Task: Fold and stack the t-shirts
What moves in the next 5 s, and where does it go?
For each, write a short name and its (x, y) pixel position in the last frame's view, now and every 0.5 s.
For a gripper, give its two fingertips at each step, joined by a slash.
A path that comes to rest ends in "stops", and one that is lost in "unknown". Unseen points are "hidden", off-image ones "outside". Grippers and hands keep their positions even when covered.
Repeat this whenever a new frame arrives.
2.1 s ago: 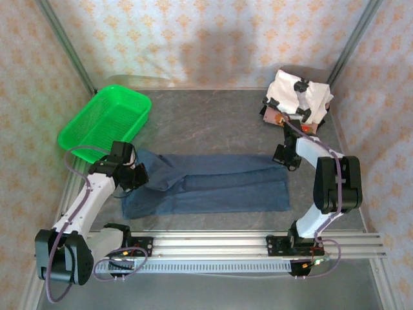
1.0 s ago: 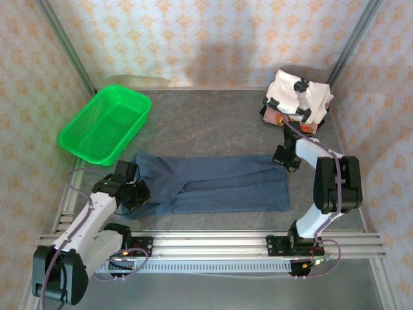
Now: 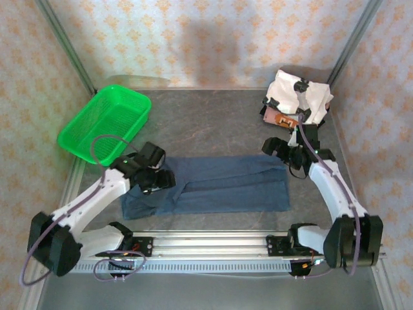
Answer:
blue t-shirt: (205, 185) (205, 185) (205, 185) (205, 185) (205, 185) (205, 185) (205, 183) (212, 172) (216, 160) (209, 160) (199, 168)
robot's left gripper: (157, 187)/(171, 183) (174, 191)/(182, 191) (173, 193)/(180, 193) (188, 199)/(192, 199) (179, 182)/(195, 180) (137, 197)/(152, 187) (139, 201)/(152, 193) (151, 171)/(163, 165) (166, 134)/(178, 132) (177, 118)/(189, 116) (179, 113)/(194, 108)
robot's right gripper: (266, 147)/(285, 157) (262, 157)/(279, 168) (262, 157)/(279, 168) (262, 157)/(279, 168) (262, 167)/(280, 179) (258, 181)/(279, 193) (249, 178)/(270, 186) (249, 179)/(270, 189) (235, 183)/(255, 194) (197, 189)/(215, 202) (169, 195)/(188, 209)

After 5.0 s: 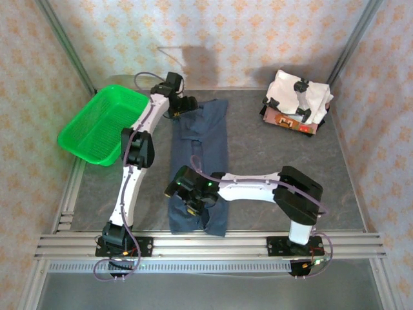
blue t-shirt: (199, 168) (199, 168) (199, 168) (199, 167) (198, 162) (199, 160) stops
robot's left gripper: (179, 113)/(194, 108) (154, 111)/(171, 104) (162, 173)/(177, 166) (166, 171)/(181, 165) (171, 160)/(186, 155) (170, 153)/(186, 148) (155, 160)/(171, 152) (155, 209)/(167, 203) (159, 209)/(169, 204) (166, 206)/(166, 206) (168, 209)/(168, 209)
robot's right gripper: (169, 195)/(188, 209) (206, 185)/(226, 196) (210, 176)/(229, 185) (210, 167)/(229, 177) (211, 163)/(228, 173) (211, 153)/(229, 163) (210, 164)/(229, 171) (210, 212)/(227, 215) (208, 214)/(223, 217) (215, 216)/(222, 218) (219, 217)/(219, 217)

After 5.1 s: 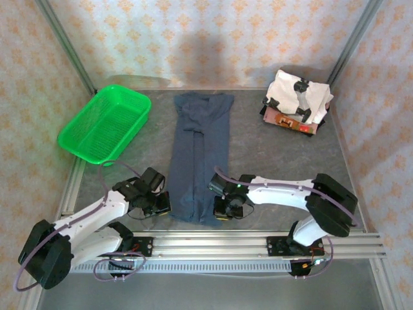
blue t-shirt: (200, 159) (199, 161) (201, 154) (200, 144) (200, 141) (200, 139) (200, 137) (201, 133) stops
robot's left gripper: (169, 209)/(169, 209) (168, 213)/(168, 213) (175, 200)/(175, 200) (174, 168)/(174, 168) (172, 156)/(172, 156) (174, 149)/(174, 149) (176, 146)/(176, 146) (177, 140)/(177, 140) (175, 135)/(175, 135) (170, 135)/(181, 130) (163, 126)/(169, 122)
robot's right gripper: (220, 217)/(221, 217) (225, 216)/(225, 216) (222, 200)/(223, 200) (225, 171)/(225, 171) (224, 156)/(224, 156) (227, 153)/(227, 153) (224, 150)/(224, 150) (226, 146)/(226, 146) (225, 138)/(225, 138) (223, 133)/(230, 137) (229, 132)/(229, 132)

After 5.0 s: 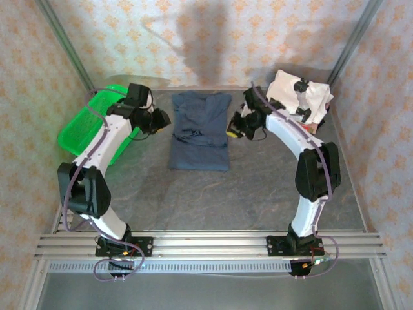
blue t-shirt: (200, 131) (200, 131) (200, 130) (199, 130) (199, 130) (199, 130) (199, 130) (199, 129) (200, 140) (201, 153) (202, 163)
robot's left gripper: (164, 126)/(169, 123) (178, 151)/(178, 151) (183, 138)/(183, 138) (169, 125)/(178, 119) (163, 151)/(174, 143) (167, 167)/(176, 159) (171, 166)/(178, 159) (172, 165)/(176, 161) (174, 161)/(174, 161) (171, 175)/(171, 175) (167, 190)/(167, 190)
robot's right gripper: (228, 133)/(229, 133) (219, 149)/(220, 150) (217, 136)/(217, 136) (221, 127)/(226, 132) (226, 150)/(235, 158) (222, 156)/(231, 164) (222, 158)/(229, 166) (220, 160)/(221, 161) (223, 163)/(223, 163) (228, 180)/(228, 180) (225, 192)/(225, 192)

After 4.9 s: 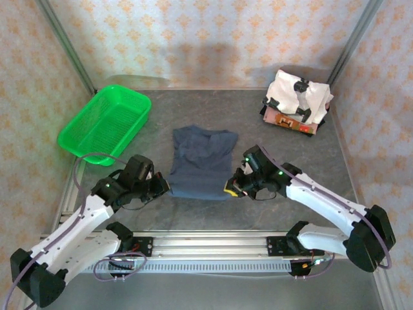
blue t-shirt: (202, 163) (201, 163) (199, 158) (199, 158) (199, 158) (200, 157) (200, 155) stops
robot's left gripper: (167, 187)/(167, 187) (167, 181)/(167, 181) (165, 159)/(165, 159) (172, 145)/(172, 145) (173, 145)/(173, 145) (175, 136)/(175, 136) (176, 133)/(182, 129) (160, 119)/(170, 109) (176, 132)/(185, 125) (173, 135)/(181, 128) (135, 99)/(156, 89)
robot's right gripper: (226, 190)/(226, 190) (219, 180)/(219, 180) (222, 162)/(223, 162) (227, 156)/(227, 156) (227, 152)/(227, 152) (227, 148)/(227, 148) (228, 141)/(232, 147) (233, 129)/(238, 135) (221, 138)/(223, 141) (226, 133)/(231, 139) (223, 135)/(240, 145)

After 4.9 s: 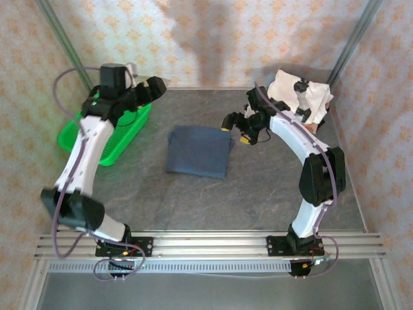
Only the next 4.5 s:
blue t-shirt: (199, 152) (199, 152) (199, 151) (208, 142) (239, 124) (262, 104) (274, 87) (286, 80) (294, 82) (295, 85)
robot's left gripper: (146, 98)/(163, 87) (122, 140)/(146, 133) (115, 154)/(140, 146) (111, 158)/(137, 150) (114, 151)/(139, 143) (112, 152)/(137, 144) (112, 155)/(137, 146) (111, 156)/(136, 147) (108, 157)/(133, 147) (103, 163)/(128, 153)
robot's right gripper: (224, 129)/(241, 139) (220, 147)/(236, 154) (217, 147)/(227, 150) (223, 131)/(223, 131) (249, 105)/(250, 105) (259, 88)/(260, 88) (281, 71)/(282, 71) (299, 66)/(299, 67) (315, 68)/(315, 69) (312, 74)/(312, 74)

